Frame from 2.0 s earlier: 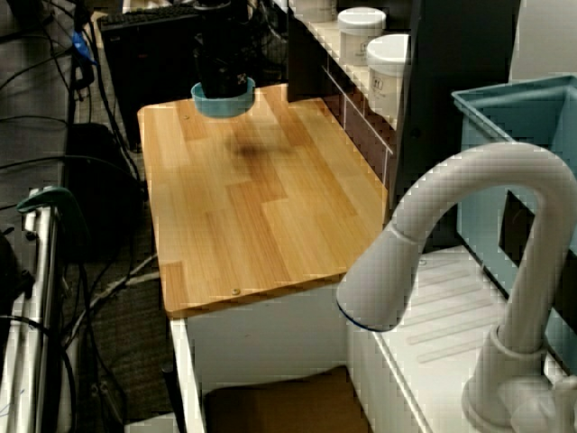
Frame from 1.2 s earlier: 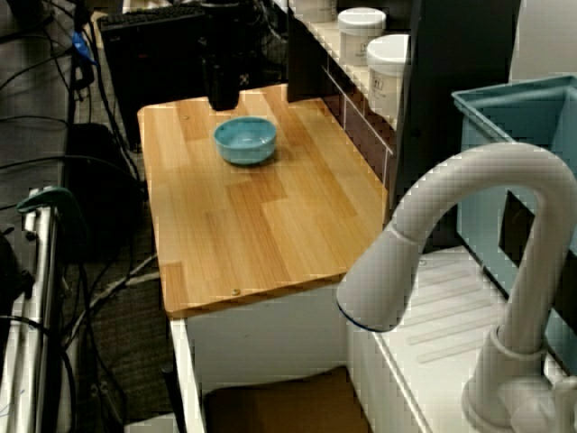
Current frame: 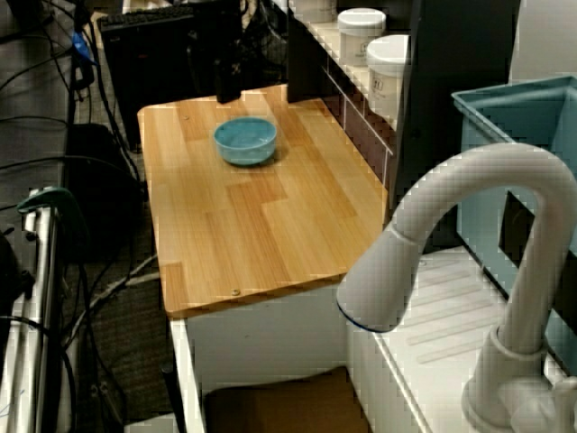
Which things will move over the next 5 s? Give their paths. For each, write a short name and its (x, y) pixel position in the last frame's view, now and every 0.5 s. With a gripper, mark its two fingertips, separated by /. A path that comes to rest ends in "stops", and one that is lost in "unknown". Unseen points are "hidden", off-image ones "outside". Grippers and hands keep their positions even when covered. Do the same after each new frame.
teal bowl: (245, 141) (245, 141) (245, 141) (242, 143) (237, 157) (240, 183) (240, 205) stops
black robot gripper: (229, 100)/(206, 93) (230, 120)/(207, 111) (235, 133)/(214, 124) (230, 144)/(219, 137) (227, 158)/(218, 152) (231, 182)/(223, 176) (232, 201)/(224, 193) (229, 197)/(220, 188) (236, 189)/(215, 174) (234, 183)/(214, 167) (234, 188)/(216, 171)

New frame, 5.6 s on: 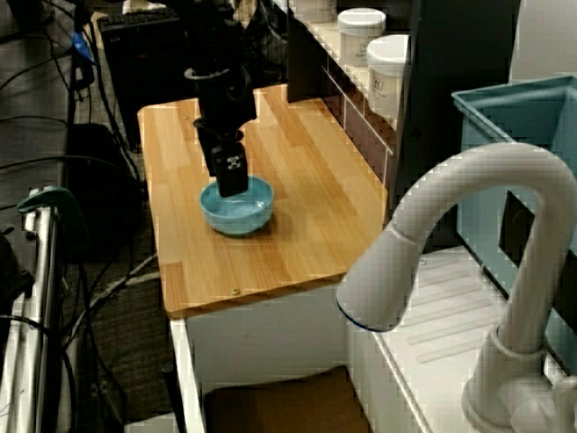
teal bowl: (236, 205) (236, 205) (236, 205) (234, 199) (231, 189) (232, 159) (223, 135) (215, 124) (210, 109) (215, 116) (217, 121)
black robot gripper: (234, 194)/(217, 175) (240, 212)/(225, 191) (248, 230)/(233, 208) (249, 228)/(236, 209) (243, 211)/(236, 200) (245, 177)/(239, 168) (236, 155)/(230, 147) (228, 142)/(223, 135) (225, 125)/(220, 119) (232, 129)/(218, 120) (235, 123)/(216, 113)

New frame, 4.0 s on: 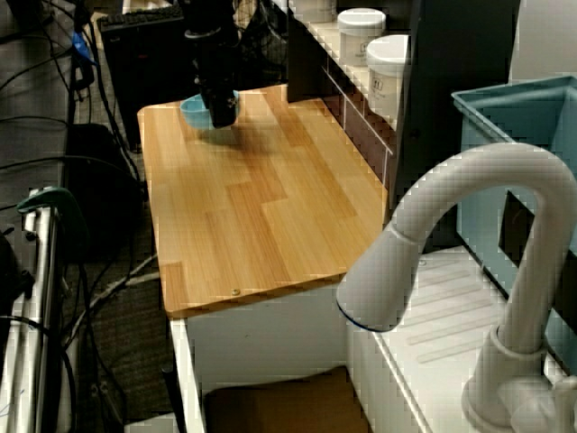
teal bowl: (210, 109) (215, 116) (217, 121) (217, 121) (217, 121) (217, 121) (217, 121) (219, 124) (229, 141) (243, 161) (252, 176)
black robot gripper: (225, 125)/(220, 119) (232, 129)/(218, 120) (235, 123)/(216, 113) (232, 100)/(213, 93) (226, 84)/(209, 78) (219, 93)/(206, 86) (214, 110)/(205, 100) (219, 127)/(208, 114) (233, 145)/(218, 130) (248, 166)/(232, 149) (256, 183)/(239, 164)

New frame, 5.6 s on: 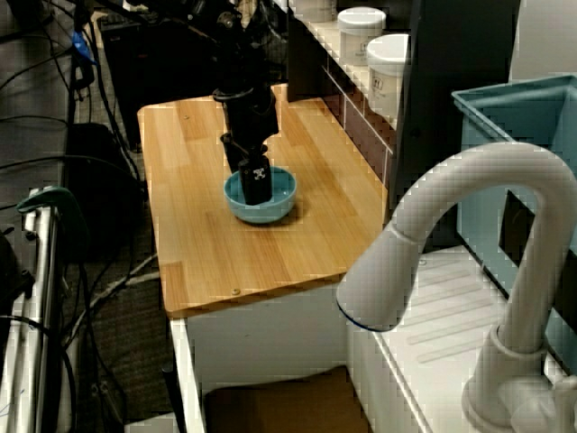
black robot gripper: (259, 202)/(242, 180) (261, 200)/(244, 181) (256, 195)/(242, 179) (255, 196)/(243, 179) (273, 225)/(260, 204) (286, 245)/(272, 222) (286, 243)/(272, 220) (284, 224)/(269, 203) (288, 207)/(272, 187) (289, 217)/(273, 195) (282, 217)/(267, 196)

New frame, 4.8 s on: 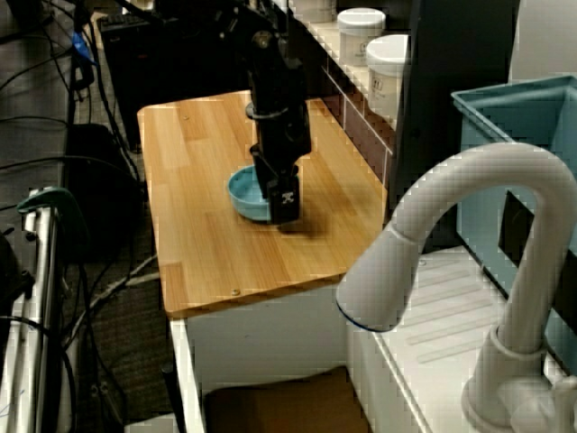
teal bowl: (263, 191) (256, 175) (247, 155) (239, 138) (231, 122) (227, 113) (227, 113) (227, 113) (227, 113) (227, 113) (230, 117)
black robot gripper: (285, 221)/(270, 198) (275, 201)/(259, 181) (263, 172)/(247, 155) (253, 151)/(237, 136) (243, 134)/(226, 122) (240, 119)/(224, 109) (241, 103)/(224, 96) (238, 88)/(222, 82) (226, 96)/(215, 88) (226, 99)/(215, 91) (231, 112)/(219, 101)

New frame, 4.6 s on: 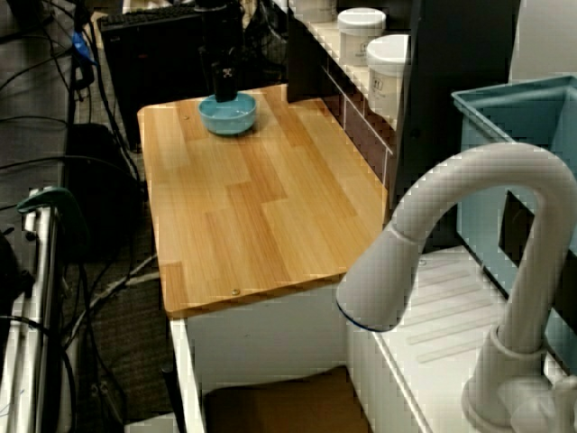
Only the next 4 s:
teal bowl: (227, 113) (231, 118) (241, 132) (259, 158) (266, 179) (263, 199) (264, 209) stops
black robot gripper: (225, 100)/(215, 92) (232, 115)/(220, 104) (242, 136)/(228, 121) (254, 164)/(238, 147) (256, 187)/(238, 168) (251, 209)/(234, 188) (249, 216)/(234, 195) (245, 206)/(230, 186) (238, 182)/(224, 166)

